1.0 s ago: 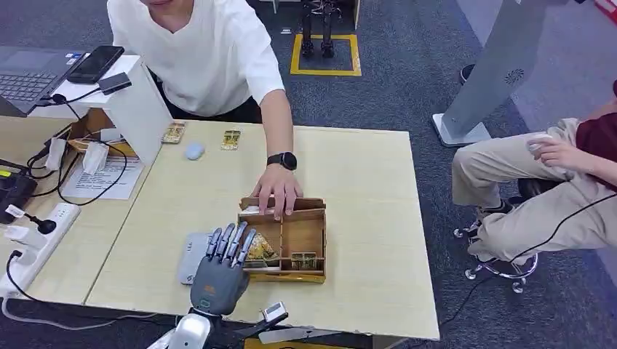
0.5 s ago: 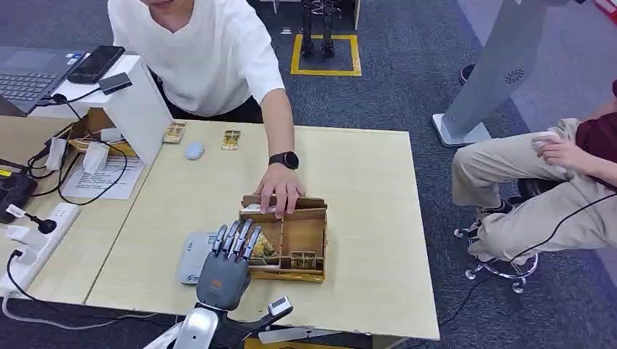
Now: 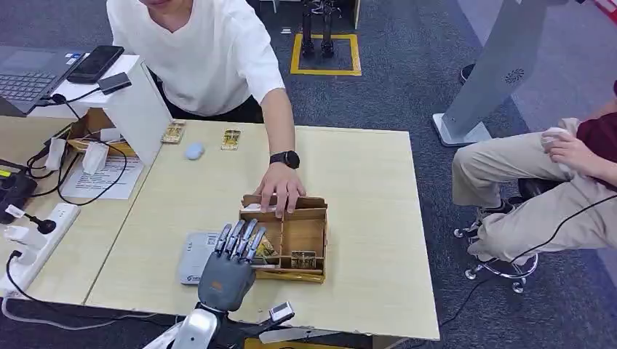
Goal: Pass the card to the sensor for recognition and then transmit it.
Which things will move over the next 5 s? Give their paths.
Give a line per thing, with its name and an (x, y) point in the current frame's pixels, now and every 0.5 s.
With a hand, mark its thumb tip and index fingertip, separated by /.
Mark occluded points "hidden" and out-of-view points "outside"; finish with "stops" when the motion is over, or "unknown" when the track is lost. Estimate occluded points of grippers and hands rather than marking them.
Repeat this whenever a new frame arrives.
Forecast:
cardboard box with dividers: (283, 240) (294, 238) (302, 239) (303, 240) (303, 240) (304, 239) stops
gold patterned card: (260, 246) (271, 243) (275, 237) stops
dark gold card: (304, 259) (313, 259) (312, 262) (312, 263) (312, 263) (313, 262) stops
white handheld controller: (561, 149) (556, 148) (552, 150) (550, 149) (548, 146) (548, 150) (549, 154) (547, 151) (547, 142) (544, 141) (542, 139)
five-fingered robot hand: (251, 260)/(263, 228) (258, 263)/(272, 232) (262, 267)/(278, 239) (263, 270)/(278, 248) (257, 258)/(271, 229) (259, 256)/(274, 227) (261, 254)/(277, 224) (270, 269)/(288, 248) (271, 269)/(289, 250) (265, 257)/(282, 230) (264, 253)/(281, 225)
human hand with wristwatch (right in image): (254, 195)/(264, 212) (271, 191)/(288, 215) (269, 183)/(304, 218) (270, 184)/(307, 219) (270, 184)/(307, 219) (271, 182)/(307, 217) (273, 180)/(307, 216) (274, 180)/(309, 216) stops
maroon-shirted person's hand: (558, 133)/(545, 137) (552, 133)/(539, 137) (550, 134)/(536, 140) (548, 133)/(534, 139) (545, 127)/(531, 133) (545, 133)/(531, 138) (545, 138)/(531, 143) (543, 135)/(529, 140) (545, 126)/(530, 131) (542, 126)/(527, 130) (540, 125)/(525, 130)

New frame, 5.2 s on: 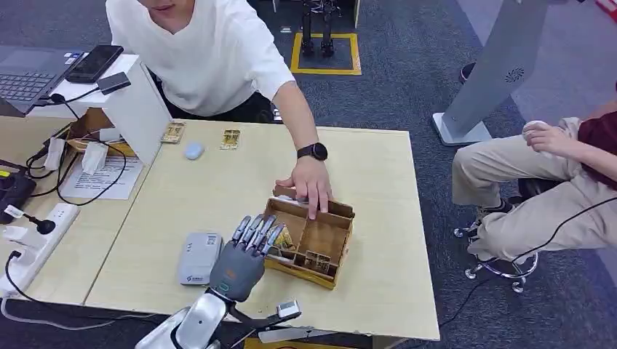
cardboard box with dividers: (308, 239) (308, 239) (308, 239) (308, 239) (304, 235) (301, 223) (301, 215) stops
yellow printed card: hidden (261, 240) (261, 240) (259, 240) (255, 238) (242, 218) (227, 185) (228, 159) (176, 128) (172, 135) (168, 141)
gold patterned card: (280, 236) (280, 236) (280, 236) (280, 236) (276, 233) (275, 224) (277, 217) stops
dark gold card: (317, 262) (317, 262) (318, 262) (318, 262) (315, 257) (316, 245) (317, 235) stops
white handheld controller: (541, 139) (541, 139) (543, 139) (546, 138) (560, 121) (554, 107) (530, 94) (532, 94) (589, 113) hidden hidden
five-fingered robot hand: (265, 253)/(282, 227) (267, 252)/(279, 250) (269, 252)/(281, 250) (264, 250)/(273, 247) (259, 248)/(267, 246) (243, 222)/(245, 218) (222, 185)/(214, 178) (226, 164)/(218, 157) (240, 176)/(190, 138) (227, 189)/(169, 154) (201, 217)/(130, 185)
human hand with wristwatch (right in image): (276, 182)/(312, 219) (276, 182)/(311, 219) (276, 183)/(312, 219) (276, 183)/(312, 219) (271, 180)/(307, 214) (248, 170)/(283, 197) (216, 159)/(250, 178) (231, 152)/(232, 168) (180, 120)/(183, 131) (168, 124)/(173, 141) (160, 127)/(164, 145)
maroon-shirted person's hand: (539, 124)/(523, 131) (539, 124)/(523, 131) (541, 125)/(525, 131) (544, 124)/(528, 131) (562, 111)/(547, 114) (558, 98)/(538, 101) (538, 82)/(512, 90) (540, 82)/(512, 91) (595, 101)/(569, 112) (554, 120)/(541, 127) (547, 125)/(537, 131)

